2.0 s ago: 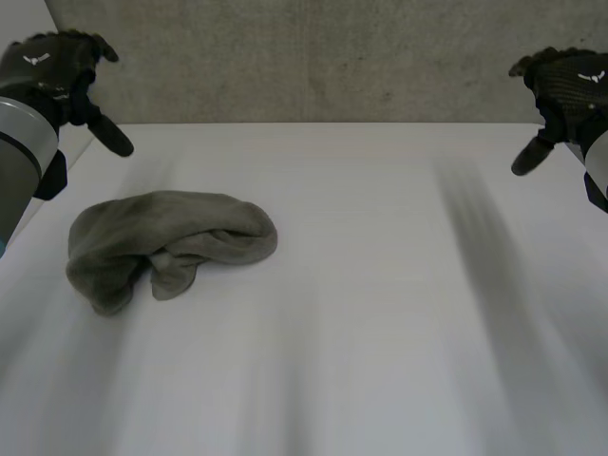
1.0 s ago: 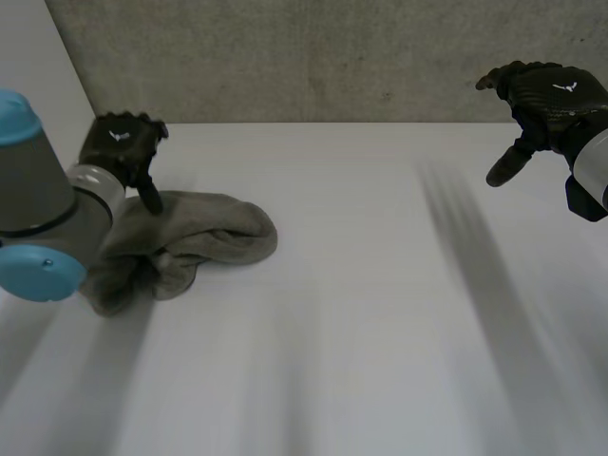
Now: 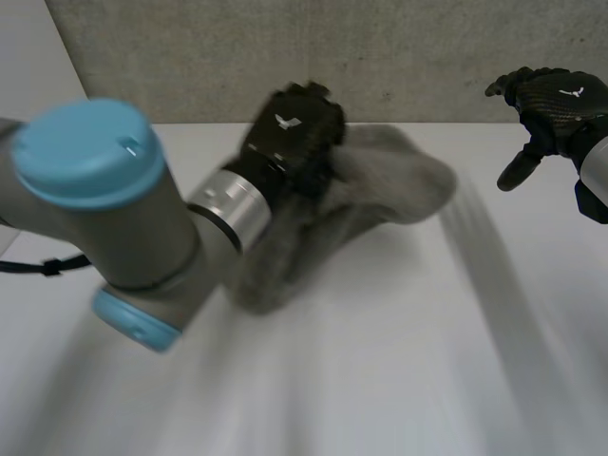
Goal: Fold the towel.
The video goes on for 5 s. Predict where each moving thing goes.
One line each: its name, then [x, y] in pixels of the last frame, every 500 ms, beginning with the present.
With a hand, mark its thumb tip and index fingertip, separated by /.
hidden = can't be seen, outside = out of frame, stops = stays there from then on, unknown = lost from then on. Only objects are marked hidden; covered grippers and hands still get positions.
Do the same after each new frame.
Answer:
grey towel: [328, 204] [341, 265] [342, 266] [335, 225] [341, 227] [355, 258] [370, 288] [371, 294] [368, 294] [367, 246] [362, 234]
left black-gloved robot hand: [323, 185]/[340, 128] [282, 223]/[298, 153] [255, 221]/[270, 160] [238, 192]/[252, 154] [278, 213]/[303, 172] [357, 266]/[399, 204] [436, 320]/[495, 237] [383, 308]/[431, 235] [297, 280]/[328, 225] [272, 207]/[292, 172] [264, 200]/[279, 170]
right black-gloved robot hand: [503, 186]/[487, 93] [481, 219]/[456, 129] [458, 214]/[434, 142] [436, 183]/[418, 140] [449, 183]/[429, 139] [486, 203]/[460, 138] [523, 223]/[490, 138] [485, 267]/[457, 184] [429, 317]/[408, 243] [426, 246]/[408, 192] [436, 212]/[415, 176]

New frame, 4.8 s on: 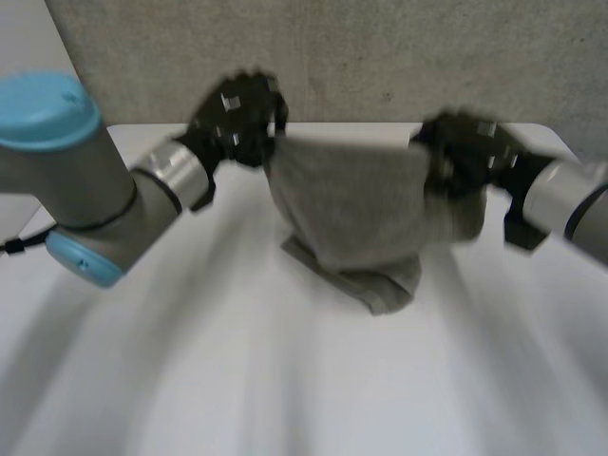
grey towel: [366, 209] [356, 271] [351, 287] [351, 288] [350, 288] [349, 287] [348, 285] [352, 277] [356, 257] [295, 176] [288, 243]
left black-gloved robot hand: [266, 156]/[280, 133] [261, 266]/[278, 226] [268, 323]/[287, 278] [259, 334]/[280, 284] [253, 345]/[276, 289] [261, 349]/[284, 295] [271, 351]/[294, 301] [270, 317]/[287, 280] [238, 235]/[247, 207] [202, 161]/[215, 125] [206, 267]/[225, 235]
right black-gloved robot hand: [432, 185]/[415, 145] [442, 252]/[414, 223] [460, 268]/[440, 240] [478, 295]/[457, 242] [463, 297]/[434, 255] [448, 287]/[423, 257] [436, 275]/[418, 254] [448, 255]/[437, 239] [443, 223]/[430, 204] [434, 135]/[418, 100] [426, 242]/[404, 221]

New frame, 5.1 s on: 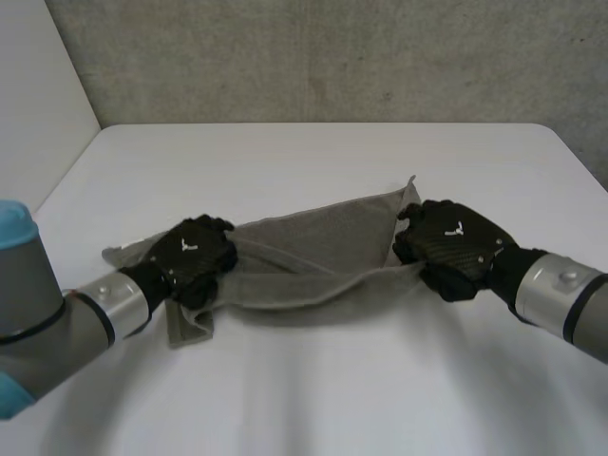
grey towel: [290, 264] [290, 264] [290, 264] [290, 264] [290, 264] [290, 264] [290, 264] [290, 263] [290, 264] [294, 234] [302, 249]
left black-gloved robot hand: [209, 296]/[229, 267] [189, 276]/[209, 219] [192, 287]/[209, 238] [194, 297]/[208, 257] [191, 291]/[197, 262] [194, 283]/[195, 260] [189, 276]/[192, 252] [166, 266]/[170, 244] [159, 262]/[162, 237] [142, 221]/[145, 195] [166, 227]/[170, 202]
right black-gloved robot hand: [425, 275]/[401, 257] [403, 272]/[382, 253] [403, 276]/[383, 258] [403, 280]/[384, 263] [411, 275]/[393, 255] [418, 270]/[400, 249] [421, 279]/[399, 255] [429, 289]/[401, 263] [439, 279]/[410, 258] [474, 210]/[452, 181] [446, 210]/[425, 184]

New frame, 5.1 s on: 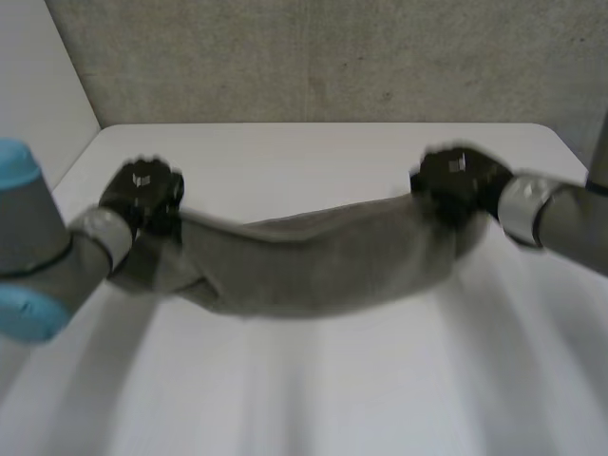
grey towel: [304, 255] [276, 106] [319, 227] [322, 230] [327, 230] [333, 227] [331, 261] [323, 254] stops
left black-gloved robot hand: [173, 231]/[177, 206] [129, 74]/[134, 48] [184, 264]/[190, 238] [165, 275]/[170, 250] [144, 265]/[151, 235] [105, 216]/[109, 192] [118, 230]/[124, 208] [144, 222]/[152, 196] [154, 228]/[166, 177] [149, 242]/[160, 174] [150, 253]/[158, 180]
right black-gloved robot hand: [437, 214]/[416, 190] [469, 79]/[460, 49] [460, 264]/[441, 239] [480, 276]/[465, 255] [506, 272]/[490, 251] [522, 250]/[504, 226] [519, 260]/[498, 240] [474, 212]/[454, 189] [481, 212]/[449, 161] [498, 264]/[461, 198] [500, 284]/[476, 243]

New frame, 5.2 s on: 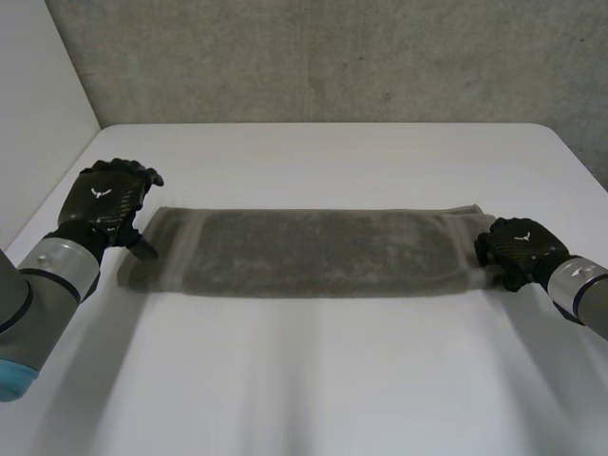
grey towel: [325, 253] [427, 264] [366, 271] [359, 270] [359, 269] [358, 269] [362, 274] [375, 283] [362, 285] [348, 286] [340, 287]
left black-gloved robot hand: [154, 256]/[161, 183] [146, 257]/[153, 183] [147, 260]/[154, 186] [194, 262]/[206, 187] [316, 276]/[339, 202] [283, 276]/[298, 209] [249, 302]/[264, 235] [229, 287]/[241, 216] [273, 286]/[290, 211] [317, 284]/[338, 206] [343, 283]/[367, 203]
right black-gloved robot hand: [496, 280]/[482, 259] outside [342, 233]/[309, 198] [346, 279]/[305, 229] [457, 331]/[416, 260] [455, 327]/[429, 282] [459, 311]/[442, 285] [475, 298]/[457, 269] [454, 303]/[436, 254] [432, 307]/[415, 239] [419, 310]/[402, 230]

